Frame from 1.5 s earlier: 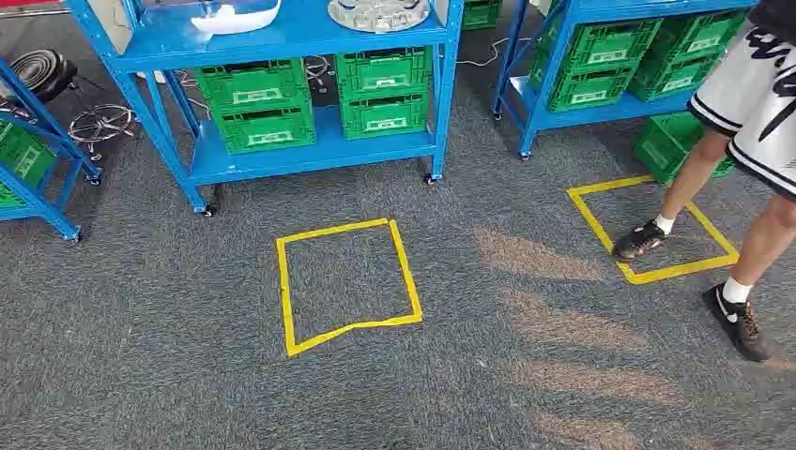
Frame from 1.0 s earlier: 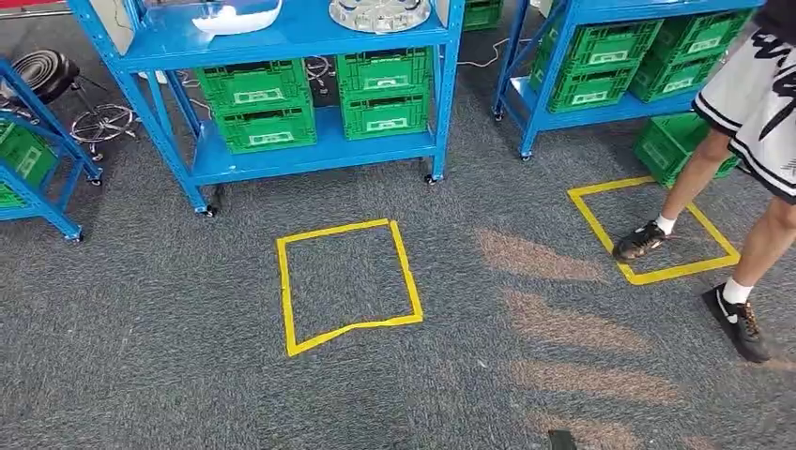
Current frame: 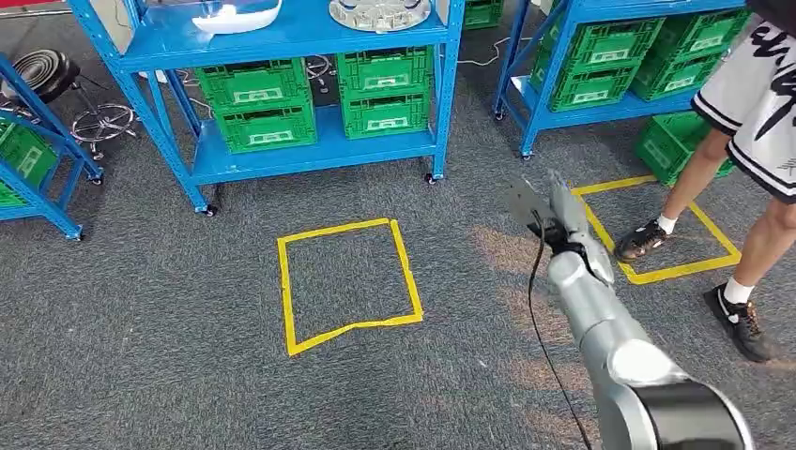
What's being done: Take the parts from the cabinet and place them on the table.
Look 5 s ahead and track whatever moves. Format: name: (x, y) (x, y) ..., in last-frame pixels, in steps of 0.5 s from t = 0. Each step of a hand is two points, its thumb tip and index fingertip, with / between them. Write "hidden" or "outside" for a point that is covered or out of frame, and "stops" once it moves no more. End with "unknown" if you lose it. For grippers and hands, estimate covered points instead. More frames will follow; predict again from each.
gray plastic hubcap: (379, 6) (378, 6) (376, 5) (374, 5) (341, 16) (349, 28) (339, 66) (337, 90) (338, 99) (338, 107) (343, 108)
five-fingered robot hand: (505, 189)/(551, 172) (478, 196)/(516, 165) (452, 204)/(481, 158) (425, 211)/(445, 152) (425, 223)/(442, 164) (411, 227)/(428, 168) (402, 234)/(415, 174) (393, 235)/(405, 173) (387, 230)/(396, 167) (381, 226)/(388, 162) (386, 239)/(392, 177)

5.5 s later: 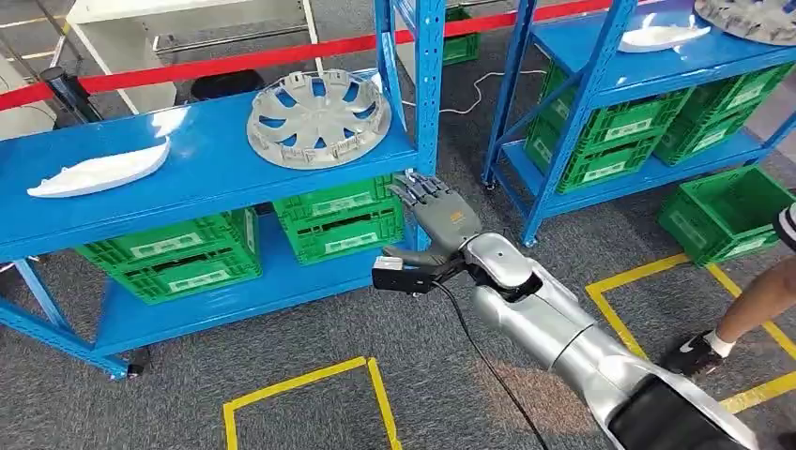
gray plastic hubcap: (318, 119) (336, 127) (317, 142) (338, 147) (335, 153) (353, 158) (366, 160) (388, 168) (398, 187) (400, 209) (399, 228)
five-fingered robot hand: (383, 250)/(389, 185) (381, 249)/(386, 185) (335, 239)/(333, 167) (327, 236)/(328, 164) (322, 240)/(322, 167) (320, 248)/(320, 176) (319, 247)/(316, 176) (320, 248)/(317, 179) (324, 251)/(324, 182) (324, 253)/(325, 184) (327, 256)/(331, 189)

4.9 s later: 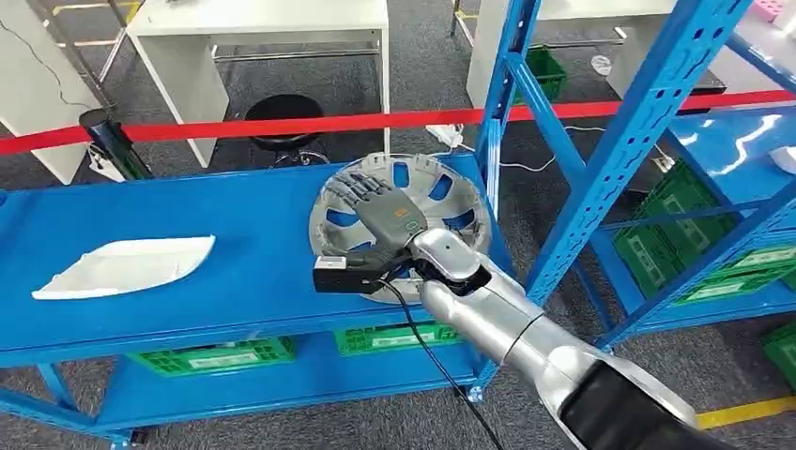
gray plastic hubcap: (400, 227) (393, 230) (393, 230) (396, 227) (405, 223) (392, 180) (363, 111) (335, 42) (308, 21) (280, 32) (271, 45)
five-fingered robot hand: (325, 255)/(326, 185) (338, 261)/(348, 207) (349, 275)/(364, 232) (356, 276)/(368, 248) (364, 272)/(374, 255) (355, 235)/(365, 217) (333, 174)/(342, 150) (311, 114)/(320, 83) (290, 101)/(298, 66) (274, 122)/(280, 87) (271, 137)/(277, 103)

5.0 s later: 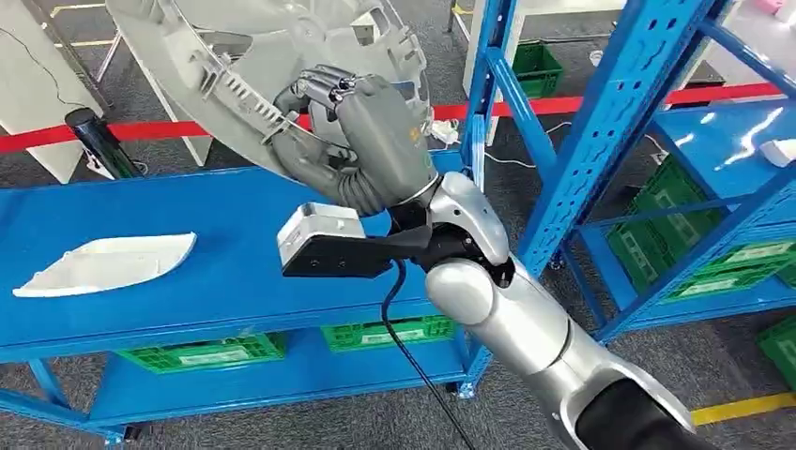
gray plastic hubcap: (271, 45) (230, 65) (183, 65) (158, 65) (151, 70) (189, 72) (164, 82) (218, 79) (181, 85) (241, 83) (196, 92)
five-fingered robot hand: (271, 137)/(277, 103) (235, 158)/(239, 123) (195, 174)/(193, 136) (178, 182)/(173, 143) (195, 181)/(190, 144) (200, 181)/(198, 144) (220, 184)/(219, 147) (228, 179)/(230, 144) (238, 185)/(236, 150) (244, 183)/(245, 151) (255, 186)/(255, 153)

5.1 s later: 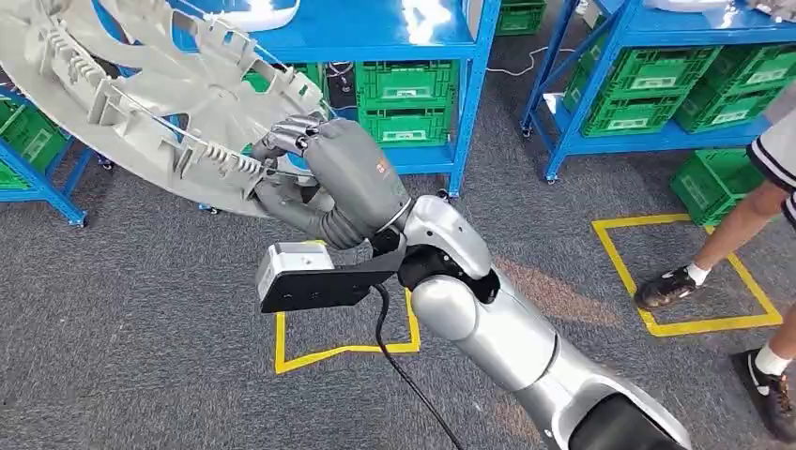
gray plastic hubcap: (180, 94) (218, 86) (189, 93) (201, 100) (173, 113) (212, 100) (157, 126) (167, 114) (149, 129) (180, 118) (205, 113)
five-fingered robot hand: (257, 186)/(257, 154) (249, 187)/(249, 156) (245, 194)/(243, 163) (246, 200)/(244, 168) (249, 205)/(241, 173) (233, 210)/(230, 180) (225, 219)/(214, 185) (203, 226)/(195, 193) (219, 224)/(209, 190) (231, 218)/(225, 186) (244, 212)/(240, 182)

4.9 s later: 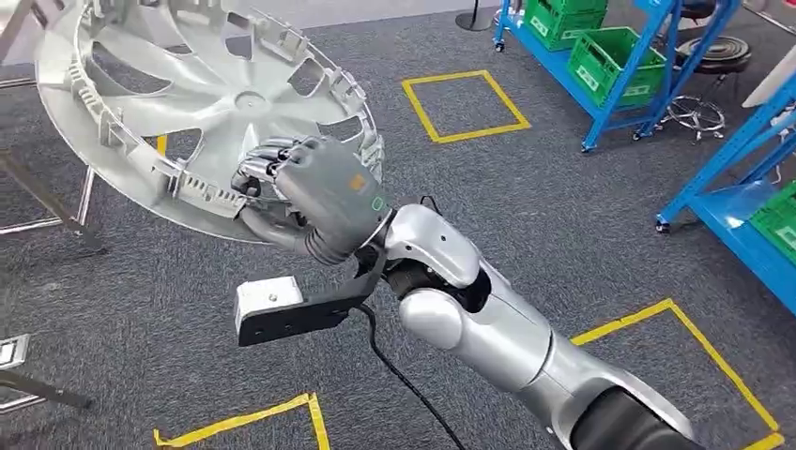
gray plastic hubcap: (214, 109) (172, 127) (226, 109) (230, 108) (234, 107) (225, 114) (236, 108) (169, 126) (195, 119) (180, 120) (182, 119)

